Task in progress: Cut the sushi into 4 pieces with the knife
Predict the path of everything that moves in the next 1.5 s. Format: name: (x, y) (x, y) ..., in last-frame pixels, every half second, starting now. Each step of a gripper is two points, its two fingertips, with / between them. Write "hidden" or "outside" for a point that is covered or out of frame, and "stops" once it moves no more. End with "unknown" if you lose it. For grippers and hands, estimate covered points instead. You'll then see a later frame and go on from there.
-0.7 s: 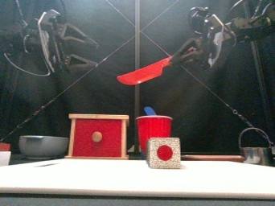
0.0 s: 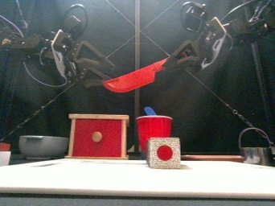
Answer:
red plastic knife: (142, 75) (141, 67) (141, 64) (141, 64)
left gripper: (114, 67)/(111, 80) (115, 65)/(113, 78) (115, 71)/(115, 84) (116, 74)/(115, 78)
right gripper: (163, 65)/(165, 69) (161, 58)/(163, 61) (161, 55)/(162, 58) (161, 55)/(162, 58)

